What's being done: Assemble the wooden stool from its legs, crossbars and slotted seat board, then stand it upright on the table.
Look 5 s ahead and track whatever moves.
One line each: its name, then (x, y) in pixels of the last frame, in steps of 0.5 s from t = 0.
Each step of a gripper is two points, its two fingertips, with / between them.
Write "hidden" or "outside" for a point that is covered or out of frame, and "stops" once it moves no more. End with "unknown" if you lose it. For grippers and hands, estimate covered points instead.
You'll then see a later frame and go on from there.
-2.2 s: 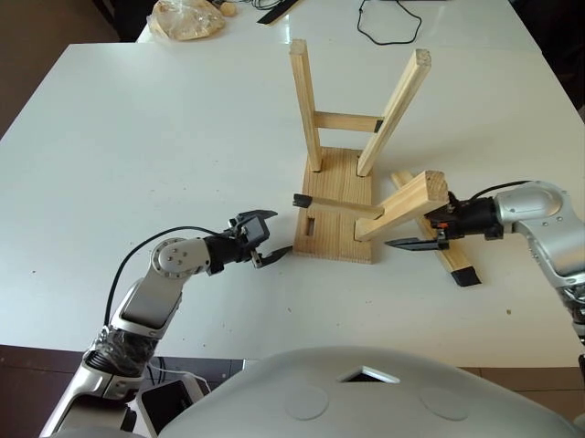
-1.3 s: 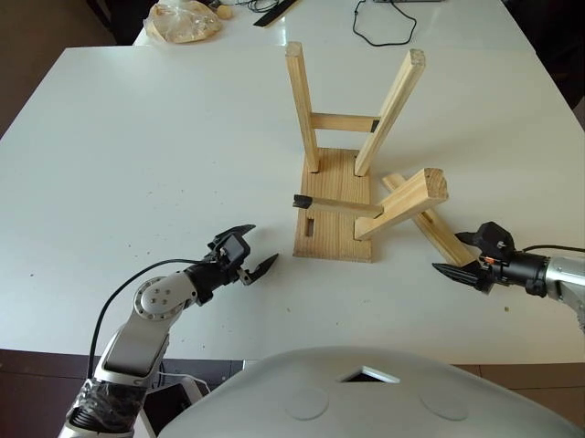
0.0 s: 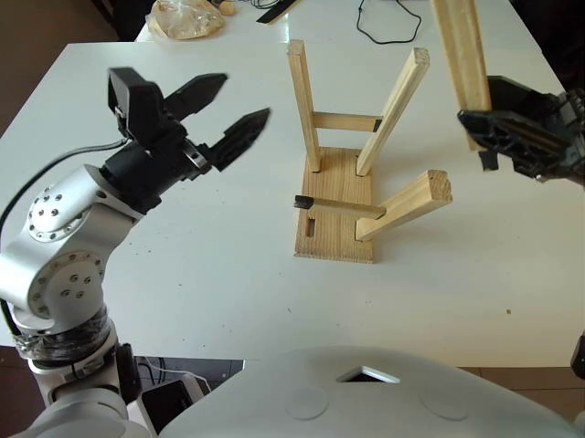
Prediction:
wooden leg with black tip: (462, 50) (306, 80) (287, 120) (283, 153) (288, 162) (266, 168) (156, 123) (206, 155) (255, 193) (259, 214) (262, 211)
left gripper: (228, 76)/(271, 109) (300, 100)/(334, 171) (329, 116)/(351, 197) (347, 142)/(359, 203) (349, 151)/(359, 205) (329, 158)/(337, 210) (209, 101)/(218, 152) (225, 142)/(239, 167) (269, 175)/(278, 203) (278, 200)/(282, 230) (282, 200)/(284, 230)
right gripper: (466, 80)/(458, 115) (395, 148)/(387, 199) (387, 174)/(382, 226) (384, 188)/(381, 241) (382, 191)/(380, 242) (396, 133)/(405, 197) (444, 110)/(441, 155) (438, 147)/(436, 183) (419, 162)/(424, 208) (413, 166)/(419, 213) (407, 171)/(412, 217)

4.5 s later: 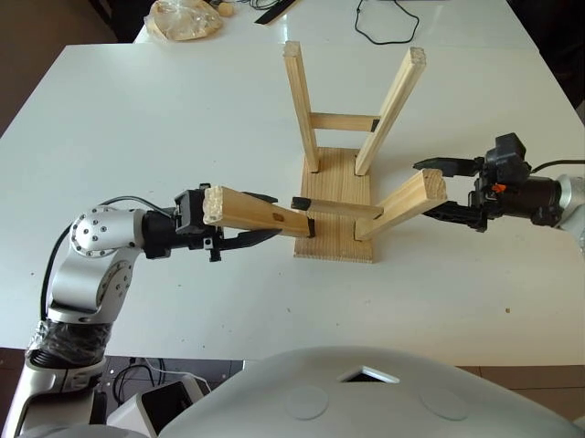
wooden leg with black tip: (259, 214) (262, 211) (265, 208) (271, 210) (283, 200) (290, 194) (290, 193) (287, 192) (291, 192) (291, 184) (291, 177)
wooden stool frame: (355, 166) (346, 169) (337, 172) (336, 169) (336, 160) (337, 154) (336, 154) (334, 154) (337, 152) (332, 143) (330, 140)
left gripper: (278, 200)/(282, 230) (282, 200)/(284, 230) (286, 201)/(285, 230) (290, 201)/(292, 229) (299, 192)/(304, 218) (305, 186)/(312, 212) (305, 185)/(312, 211) (303, 184)/(309, 210) (306, 183)/(313, 210) (305, 175)/(313, 201) (304, 170)/(311, 195)
right gripper: (413, 166)/(419, 213) (407, 171)/(412, 217) (401, 176)/(405, 222) (414, 153)/(420, 204) (382, 87)/(362, 133) (351, 76)/(318, 112) (333, 114)/(306, 142) (329, 102)/(307, 131) (527, 45)/(485, 56) (416, 119)/(382, 128) (456, 109)/(422, 126)

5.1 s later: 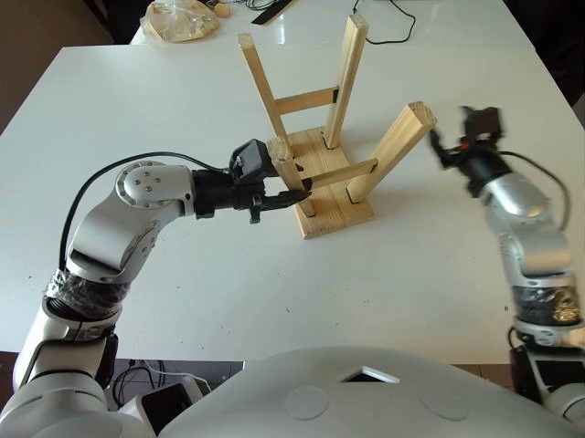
wooden leg with black tip: (291, 176) (289, 178) (293, 176) (292, 178) (292, 178) (290, 177) (326, 196) (381, 227) (386, 230) (389, 233) (397, 231)
wooden stool frame: (329, 140) (329, 140) (332, 140) (331, 140) (330, 140) (328, 141) (336, 153) (344, 172) (336, 176) (329, 180) (331, 181)
left gripper: (303, 169)/(311, 193) (303, 170)/(310, 194) (304, 172)/(313, 197) (294, 187)/(305, 219) (282, 206)/(291, 240) (271, 190)/(283, 221) (292, 172)/(309, 201) (316, 191)/(333, 220) (253, 199)/(271, 223) (209, 204)/(228, 224) (237, 202)/(254, 224)
right gripper: (464, 108)/(431, 126) (422, 106)/(388, 119) (463, 26)/(424, 36) (458, 3)/(416, 6) (422, 19)/(393, 36) (401, 76)/(386, 105) (390, 179)/(394, 216) (388, 241)/(387, 271) (395, 236)/(391, 266) (399, 230)/(393, 260) (397, 228)/(389, 257)

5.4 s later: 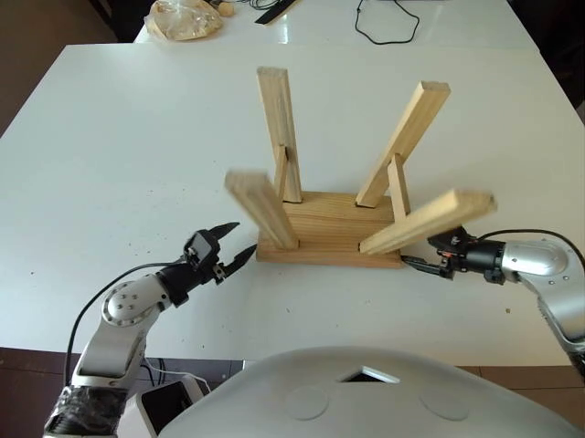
wooden leg with black tip: (425, 224) (399, 140) (386, 152) (382, 157) (383, 158) (385, 157) (386, 157) (388, 156) (388, 156) (387, 156) (396, 146)
wooden stool frame: (340, 184) (327, 169) (325, 183) (326, 189) (328, 189) (331, 189) (332, 188) (334, 188) (334, 187) (332, 187) (335, 180)
left gripper: (239, 223)/(257, 244) (214, 205)/(233, 231) (218, 214)/(234, 241) (217, 231)/(231, 258) (225, 241)/(237, 268) (248, 234)/(258, 263) (252, 237)/(262, 266) (256, 240)/(266, 269) (260, 244)/(269, 270) (265, 247)/(272, 263) (263, 247)/(269, 263)
right gripper: (404, 229)/(399, 256) (415, 207)/(410, 245) (419, 207)/(414, 245) (422, 220)/(419, 255) (413, 235)/(411, 266) (393, 241)/(389, 269) (390, 243)/(387, 266) (388, 245)/(385, 263) (386, 246)/(383, 260) (385, 246)/(382, 259) (393, 245)/(389, 259)

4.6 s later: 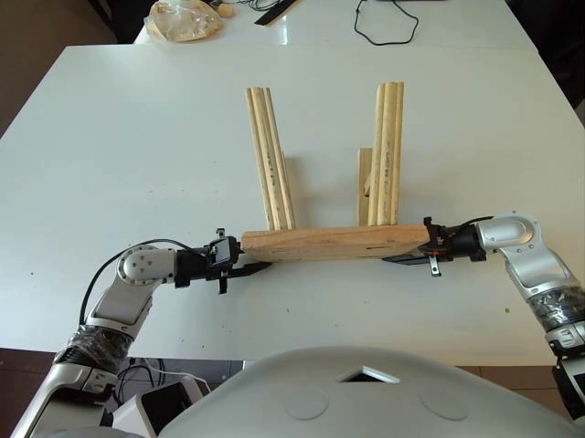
wooden leg with black tip: (387, 156) (399, 143) (425, 138) hidden hidden hidden hidden hidden (367, 111) (372, 106) (373, 104)
wooden stool frame: (332, 187) (336, 179) (358, 184) (367, 166) (331, 152) (279, 135) (302, 111) (317, 103) (310, 103) (316, 100) (318, 100)
left gripper: (266, 248)/(272, 262) (262, 247)/(269, 264) (255, 243)/(261, 264) (226, 245)/(233, 271) (218, 239)/(222, 261) (237, 234)/(238, 245) (257, 237)/(260, 246) (264, 225)/(275, 233) (245, 213)/(271, 223) (243, 207)/(272, 220) (223, 187)/(258, 199)
right gripper: (385, 245)/(382, 259) (395, 245)/(390, 259) (430, 257)/(420, 276) (498, 238)/(492, 251) (473, 225)/(467, 228) (360, 192)/(356, 178) (346, 140)/(346, 113) (355, 130)/(355, 102) (359, 130)/(354, 103) (386, 106)/(385, 72) (426, 138)/(419, 114)

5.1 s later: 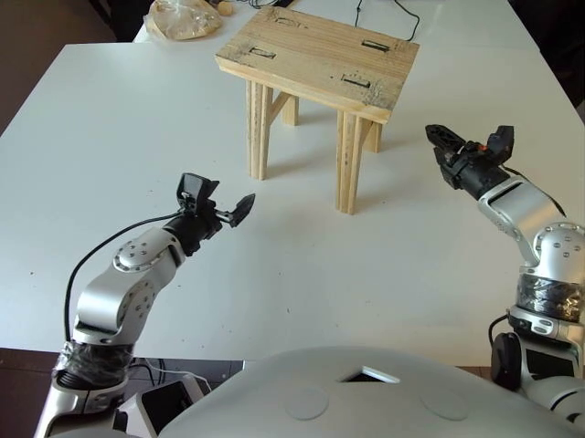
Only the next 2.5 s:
left gripper: (218, 183)/(255, 193) (196, 178)/(234, 183) (195, 172)/(233, 174) (198, 165)/(237, 166) (201, 158)/(240, 158) (204, 154)/(244, 154)
right gripper: (434, 148)/(426, 127) (459, 163)/(432, 156) (461, 160)/(430, 157) (457, 153)/(425, 151) (452, 146)/(420, 145) (454, 142)/(423, 142)

